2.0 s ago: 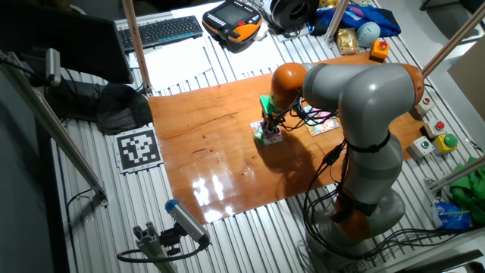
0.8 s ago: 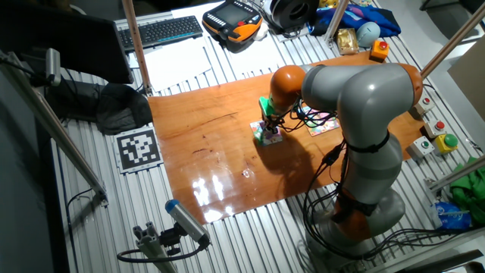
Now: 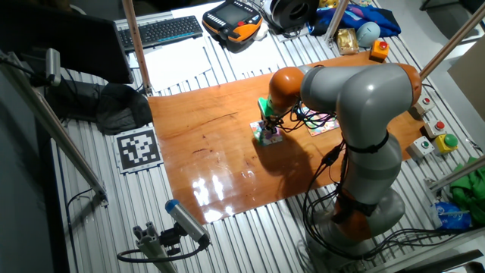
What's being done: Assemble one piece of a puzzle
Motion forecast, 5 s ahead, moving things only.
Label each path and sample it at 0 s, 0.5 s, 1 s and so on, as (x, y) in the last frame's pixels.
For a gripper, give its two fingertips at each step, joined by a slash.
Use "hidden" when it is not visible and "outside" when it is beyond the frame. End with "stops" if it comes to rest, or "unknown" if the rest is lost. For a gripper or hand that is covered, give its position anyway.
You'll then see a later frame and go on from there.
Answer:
gripper: (264, 128)/(264, 128) (264, 129)/(264, 129) (265, 127)/(265, 127) (265, 127)/(265, 127) (266, 127)/(266, 127) (266, 127)/(266, 127) (267, 127)/(267, 127) (272, 126)/(272, 126) (271, 124)/(271, 124) (274, 123)/(274, 123) (275, 122)/(275, 122)

